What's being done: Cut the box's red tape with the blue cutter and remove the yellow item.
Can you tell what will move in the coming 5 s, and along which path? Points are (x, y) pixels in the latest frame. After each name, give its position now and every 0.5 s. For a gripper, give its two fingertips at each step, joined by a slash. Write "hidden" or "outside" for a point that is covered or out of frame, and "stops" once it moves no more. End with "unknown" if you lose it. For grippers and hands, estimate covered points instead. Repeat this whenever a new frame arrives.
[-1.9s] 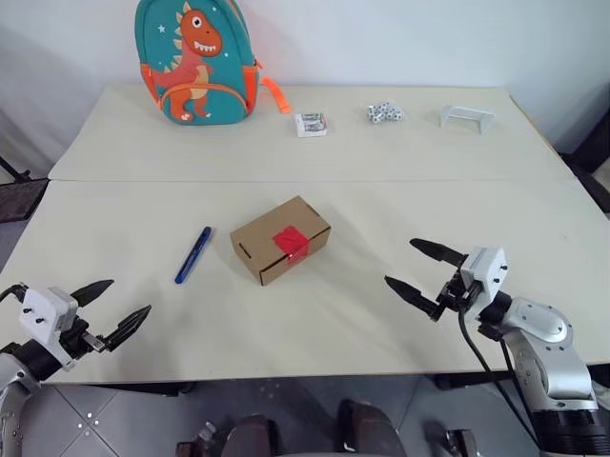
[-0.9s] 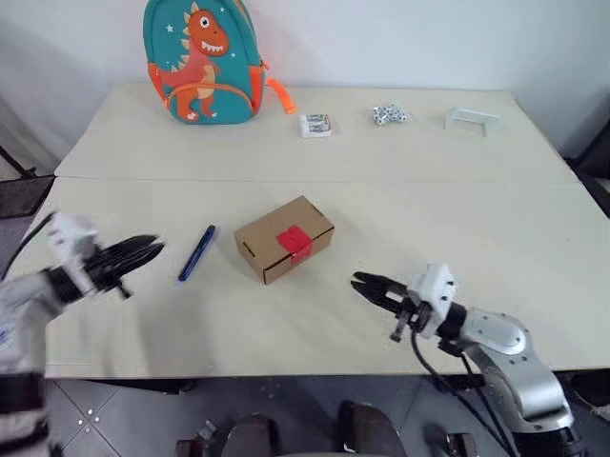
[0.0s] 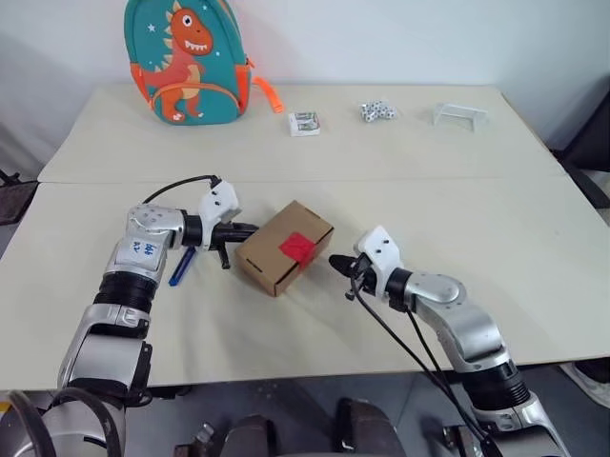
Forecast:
cardboard box with red tape: (284, 248) (312, 267) (324, 256) (324, 256) (318, 262) stops
left gripper: (261, 229)/(261, 233) (280, 274)/(280, 277) (301, 277)/(301, 280) (297, 280)/(297, 283) (269, 274)/(269, 278) (193, 270)/(203, 276) (101, 289)/(134, 303) (148, 264)/(186, 277) (171, 264)/(206, 270) (178, 269)/(199, 274) (186, 274)/(190, 279)
right gripper: (329, 257)/(329, 261) (336, 248)/(336, 252) (341, 233)/(341, 236) (346, 230)/(346, 234) (368, 224)/(368, 227) (396, 217)/(390, 241) (399, 214)/(388, 273) (396, 222)/(386, 285) stops

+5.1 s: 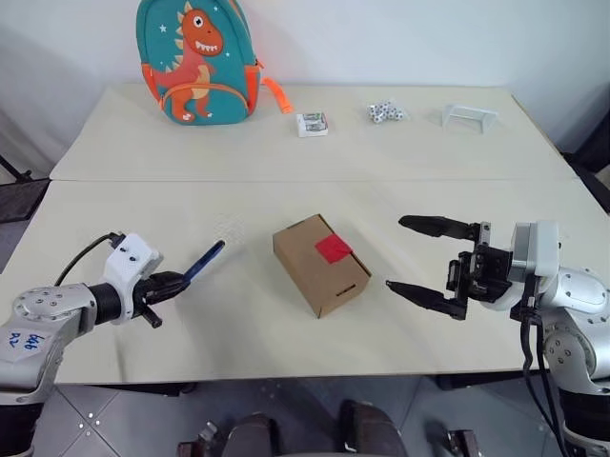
blue cutter: (199, 266) (259, 315) (325, 332) (332, 332) (331, 329) (331, 329) (330, 329) (329, 328) (325, 328) stops
left gripper: (186, 276)/(190, 282) (239, 311)/(237, 321) (307, 328)/(306, 337) (317, 328)/(316, 337) (315, 326)/(315, 335) (315, 326)/(315, 335) (315, 326)/(315, 334) (315, 325)/(315, 334) (315, 323)/(315, 337) (315, 315)/(317, 344) (315, 312)/(315, 334)
right gripper: (398, 221)/(386, 282) (399, 237)/(389, 296) (435, 296)/(420, 350) (424, 313)/(413, 352) (384, 326)/(382, 336) (359, 329)/(359, 333) (347, 331)/(347, 335) (338, 335)/(338, 339) (343, 335)/(343, 338) (347, 333)/(347, 337) (358, 335)/(358, 339)

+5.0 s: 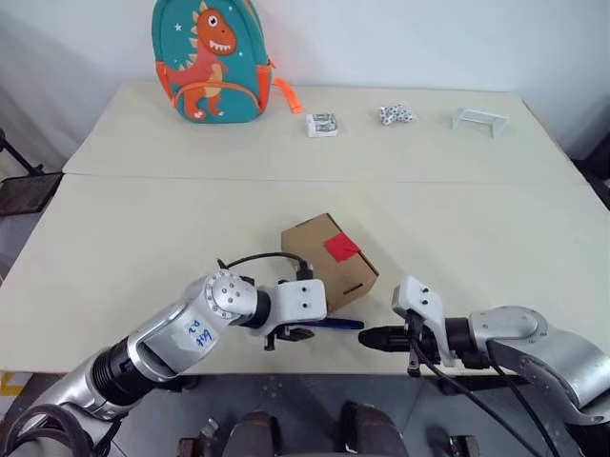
blue cutter: (325, 323) (326, 326) (325, 329) (325, 332) (325, 332) (323, 329) (324, 306) (353, 275) (357, 276) (361, 278) (363, 278)
left gripper: (315, 312)/(315, 334) (317, 321)/(316, 333) (315, 325)/(315, 334) (314, 328)/(313, 337) (313, 328)/(312, 337) (311, 324)/(309, 333) (310, 299)/(306, 310) (336, 263)/(331, 276) (340, 264)/(335, 277) (344, 265)/(339, 277) (343, 248)/(337, 281)
right gripper: (358, 335)/(358, 339) (357, 335)/(357, 339) (356, 320)/(356, 325) (347, 323)/(347, 327) (338, 328)/(338, 332) (342, 325)/(342, 332) (386, 300)/(385, 318) (383, 256)/(375, 271) (366, 263)/(361, 273) (349, 269)/(347, 275) (341, 271)/(340, 276)

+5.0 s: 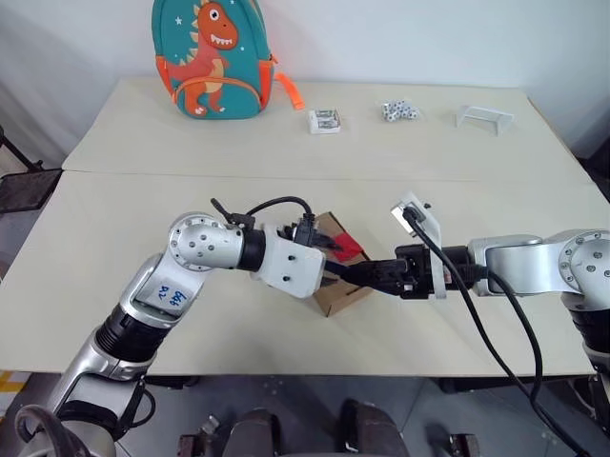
blue cutter: (363, 278) (377, 264) (412, 239) (381, 228) (379, 234) (376, 239) (374, 244) (376, 249) (379, 253) (386, 258) (393, 266)
left gripper: (343, 248)/(337, 281) (274, 248)/(268, 307) (302, 218)/(308, 234) (321, 240)/(321, 244) (321, 240)/(321, 244) (321, 240)/(321, 244) (320, 240)/(320, 244) (322, 241)/(322, 245) (325, 243)/(325, 247) (327, 245)/(327, 248) (330, 248)/(330, 251)
right gripper: (341, 271)/(340, 276) (363, 258)/(361, 263) (401, 236)/(398, 241) (367, 226)/(364, 230) (365, 231)/(362, 236) (363, 237)/(360, 241) (361, 241)/(358, 246) (363, 246)/(360, 251) (368, 251)/(365, 255) (375, 256)/(372, 261) (381, 265)/(378, 269)

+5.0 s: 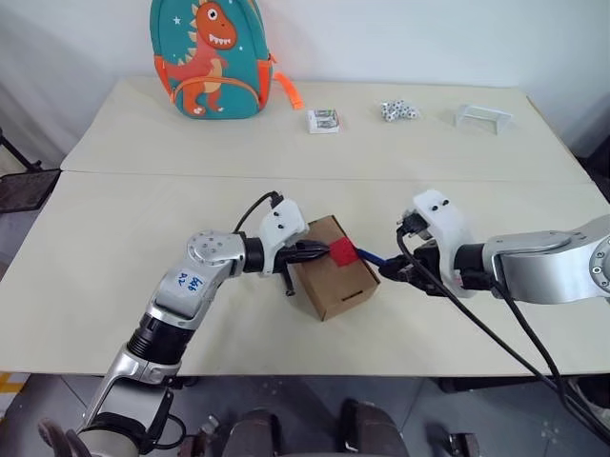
blue cutter: (393, 266) (404, 289) (398, 267) (460, 244) (518, 271) (521, 274) (525, 276) (520, 271) stops
left gripper: (330, 248)/(330, 251) (332, 248)/(332, 252) (330, 248)/(330, 252) (328, 248)/(328, 252) (327, 248)/(327, 252) (323, 238)/(323, 242) (318, 228)/(318, 231) (288, 283)/(288, 287) (293, 275)/(293, 278) (295, 275)/(295, 278) (304, 265)/(304, 269)
right gripper: (381, 265)/(378, 269) (391, 286)/(388, 291) (387, 266)/(384, 270) (449, 242)/(446, 248) (515, 268)/(504, 273) (476, 238)/(462, 252) (437, 209)/(420, 231) (376, 250)/(376, 254) (365, 284)/(365, 288) (364, 297)/(364, 301) (368, 283)/(368, 287)

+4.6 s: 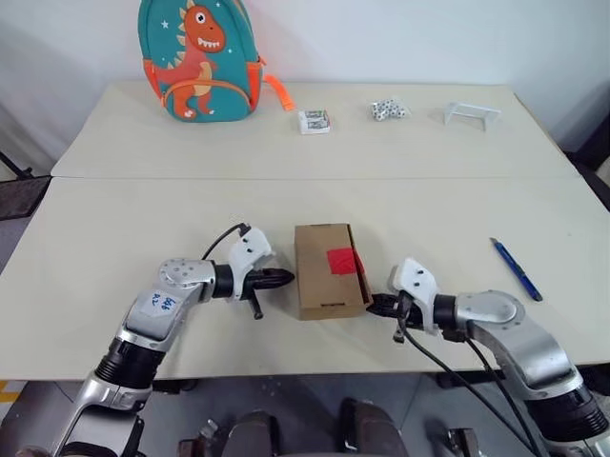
left gripper: (295, 275)/(295, 278) (306, 263)/(306, 266) (316, 254)/(316, 258) (316, 260)/(316, 263) (316, 262)/(316, 265) stops
right gripper: (365, 301)/(365, 305) (369, 279)/(369, 282) (369, 262)/(369, 265) (354, 263)/(354, 267) (352, 264)/(352, 268) (357, 265)/(357, 268) (357, 265)/(357, 269) (364, 265)/(364, 269) (376, 261)/(376, 264) (388, 254)/(390, 258) (368, 264)/(381, 275)

